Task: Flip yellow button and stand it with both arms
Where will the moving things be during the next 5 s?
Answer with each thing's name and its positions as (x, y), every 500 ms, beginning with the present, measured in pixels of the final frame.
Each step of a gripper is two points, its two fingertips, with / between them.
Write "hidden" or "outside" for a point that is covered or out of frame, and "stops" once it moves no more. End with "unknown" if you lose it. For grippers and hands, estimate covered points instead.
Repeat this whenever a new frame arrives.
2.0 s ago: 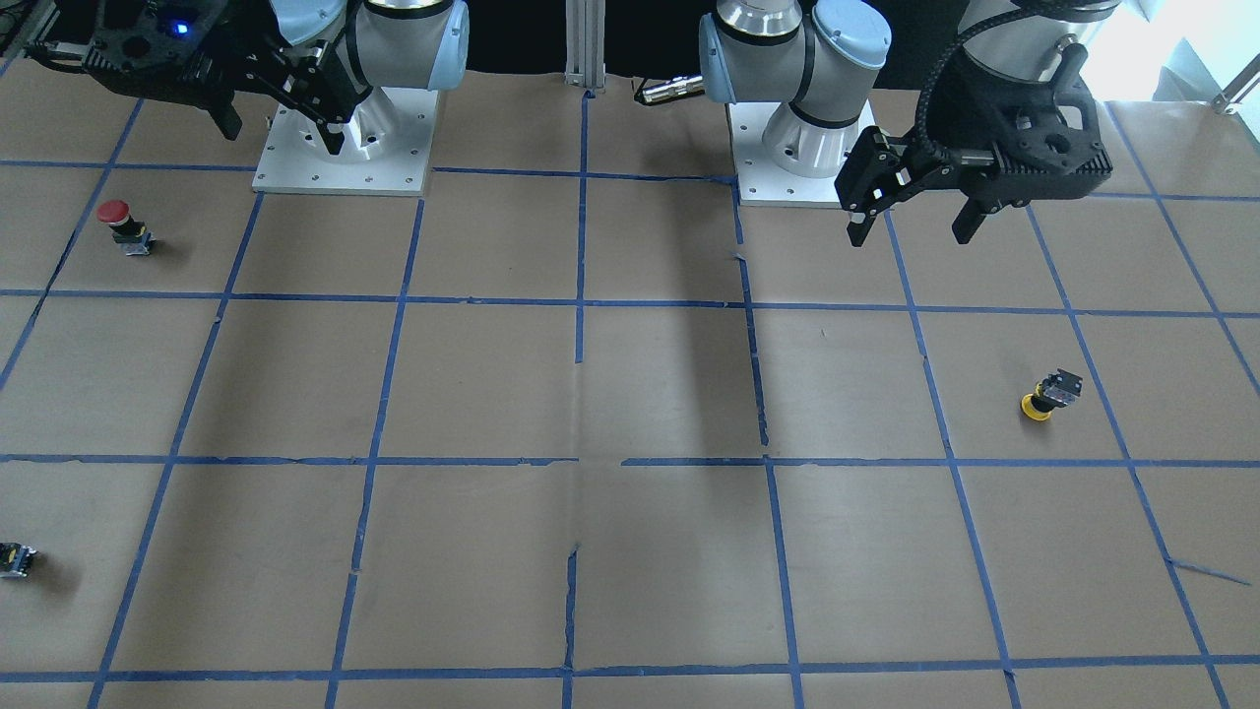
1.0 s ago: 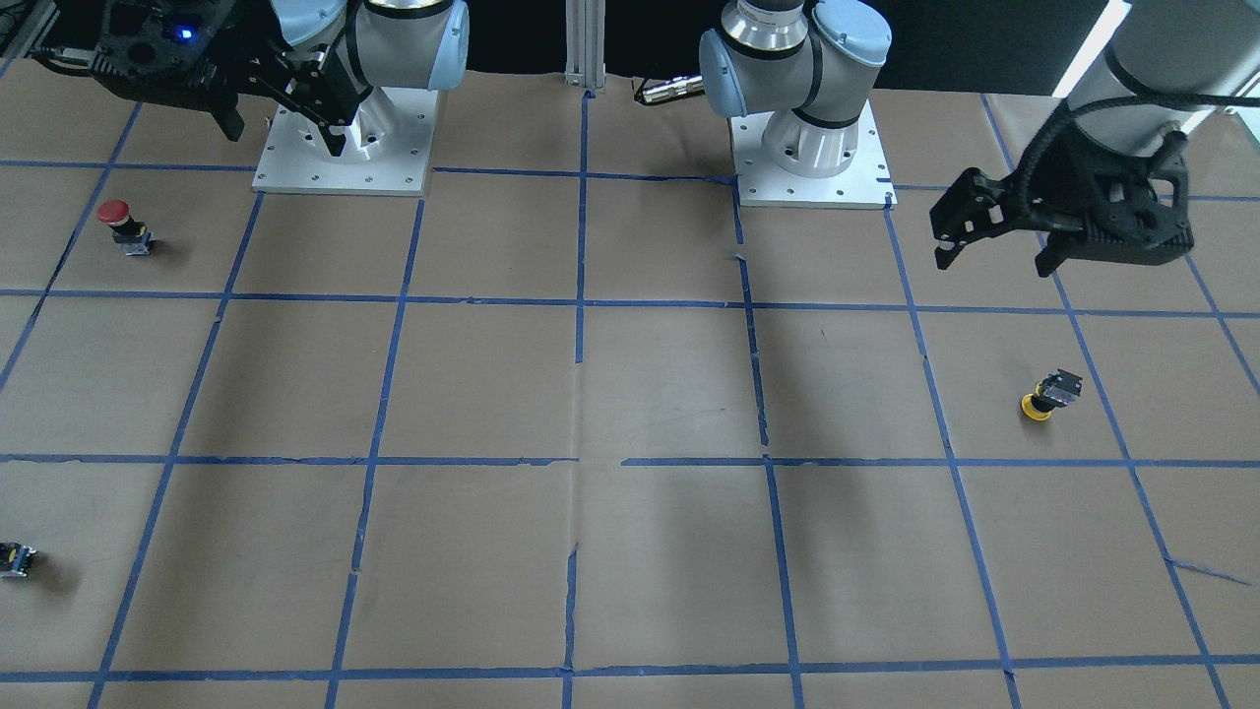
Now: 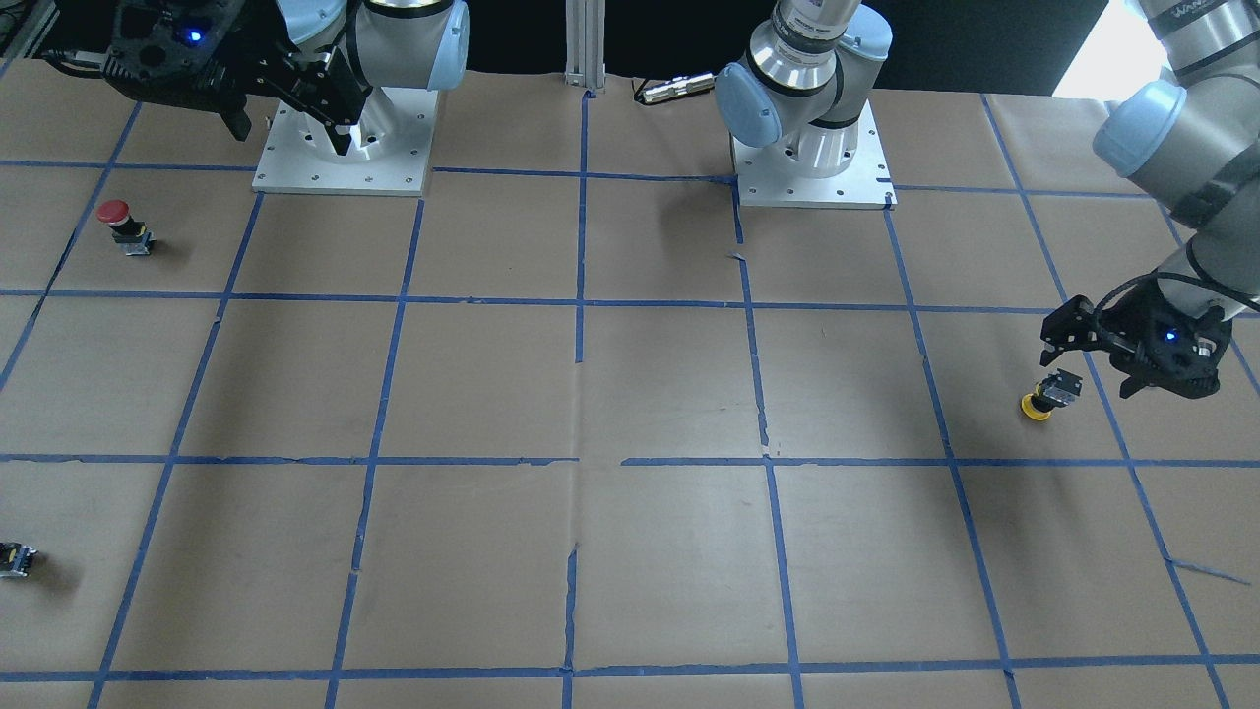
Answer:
yellow push button: (1051, 396) (1051, 396) (1051, 396) (1040, 395) (1010, 394) (973, 387) (824, 299) (674, 210) (547, 136) stops
robot's left gripper: (1118, 390)/(1045, 361) (1109, 407)/(1041, 380) (1095, 406)/(1032, 379) (1083, 405)/(1036, 382) (1076, 397)/(1048, 382) (990, 395)/(964, 377) (796, 360)/(774, 341) (628, 221)/(610, 192) (562, 146)/(552, 106) stops
robot's right gripper: (338, 147)/(247, 134) (339, 147)/(247, 135) (339, 147)/(247, 134) (341, 149)/(250, 137) (356, 145)/(268, 134) (360, 141)/(272, 131) (370, 150)/(284, 142) (370, 157)/(285, 148) (366, 167)/(282, 159) (385, 161)/(338, 155) (423, 121)/(414, 112)

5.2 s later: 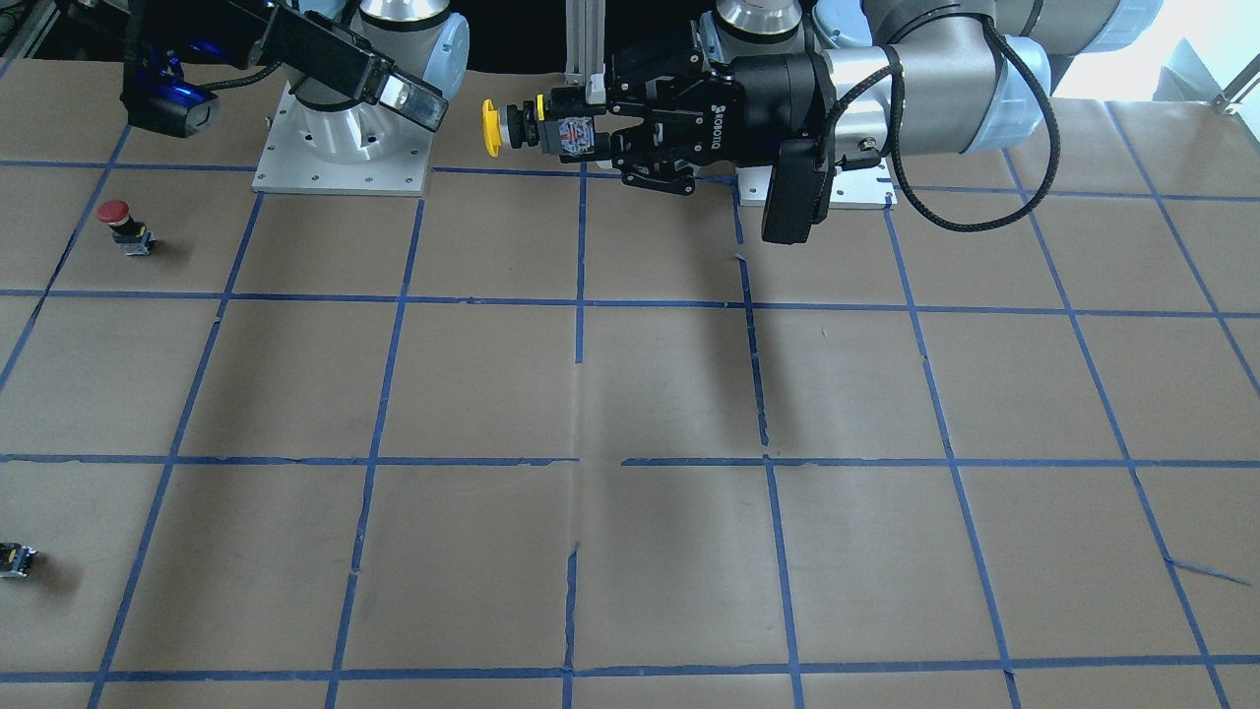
yellow push button: (539, 132) (537, 131) (535, 130) (534, 129) (533, 128) (510, 143) (475, 166) (439, 189) (356, 220) (257, 254) (159, 288)
robot's left gripper: (555, 145)/(548, 106) (553, 144)/(545, 105) (552, 143)/(544, 103) (551, 142)/(543, 102) (551, 141)/(543, 101) (550, 140)/(542, 100) (557, 146)/(545, 90) (586, 164)/(568, 83) (663, 255)/(621, 201) (844, 327)/(769, 313) (967, 311)/(875, 314)
robot's right gripper: (438, 115)/(435, 102) (452, 151)/(455, 120) (481, 140)/(485, 104) (498, 138)/(500, 102) (502, 138)/(503, 110) (505, 135)/(506, 118) (503, 136)/(504, 118) (424, 189)/(429, 171) (345, 245)/(331, 234) (246, 267)/(218, 267) (165, 291)/(131, 303)

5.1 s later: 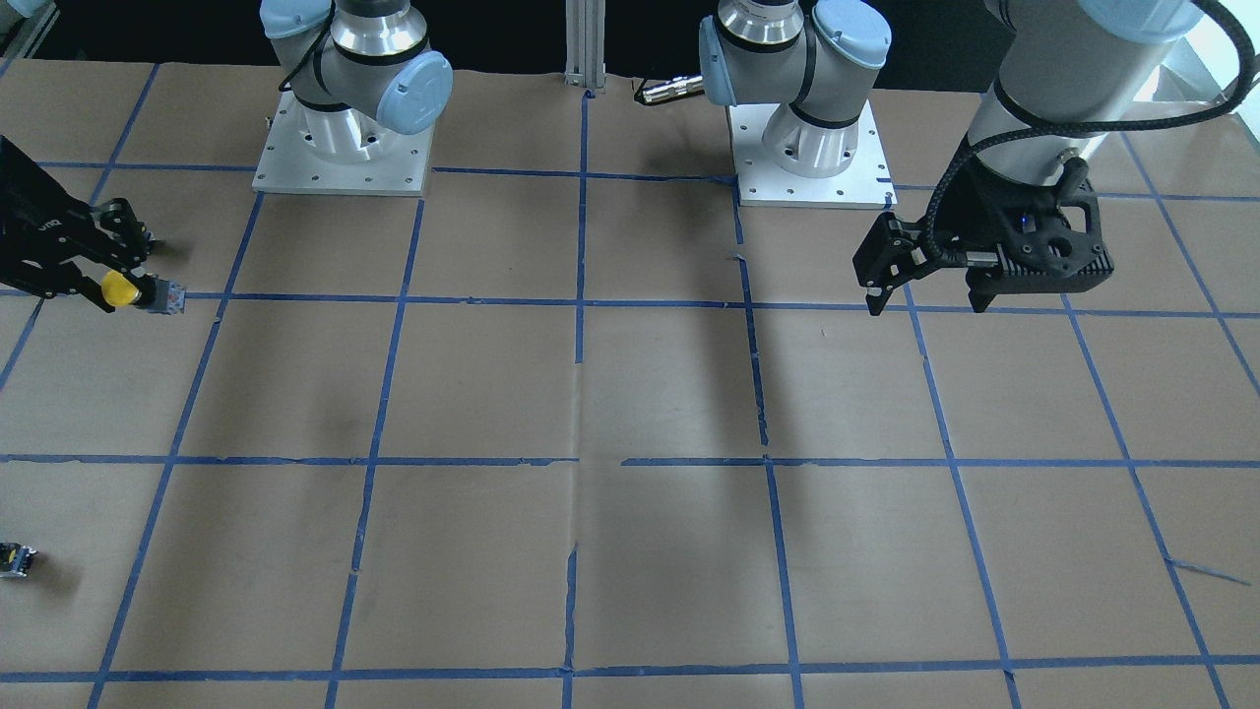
yellow push button: (142, 293) (113, 314) (83, 335) (58, 355) (66, 359) (73, 362) stops
robot's left gripper: (968, 307)/(875, 310) (955, 281)/(861, 278) (940, 252)/(846, 248) (931, 246)/(838, 245) (934, 242)/(842, 246) (937, 234)/(843, 238) (934, 226)/(840, 229) (932, 216)/(839, 219) (932, 216)/(840, 219) (945, 219)/(852, 224) (944, 221)/(850, 223)
robot's right gripper: (153, 292)/(118, 306) (90, 315)/(58, 338) (72, 343)/(46, 369) (70, 342)/(48, 368) (71, 346)/(51, 371) (82, 347)/(61, 375) (89, 330)/(55, 377) (80, 286)/(22, 345) (88, 223)/(7, 270) (184, 207)/(95, 219) (271, 186)/(180, 174)

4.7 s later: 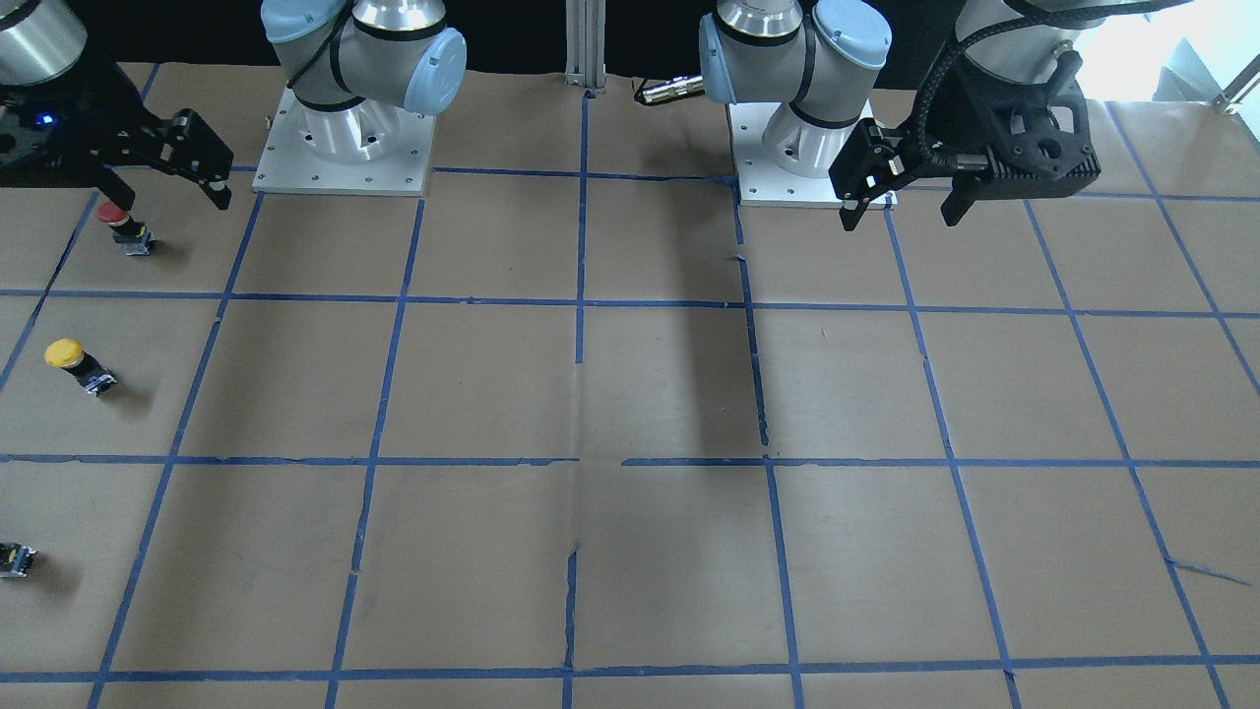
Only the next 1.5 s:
robot's right gripper: (218, 202)/(129, 204) (294, 183)/(204, 167) (336, 186)/(247, 169) (345, 191)/(255, 176)

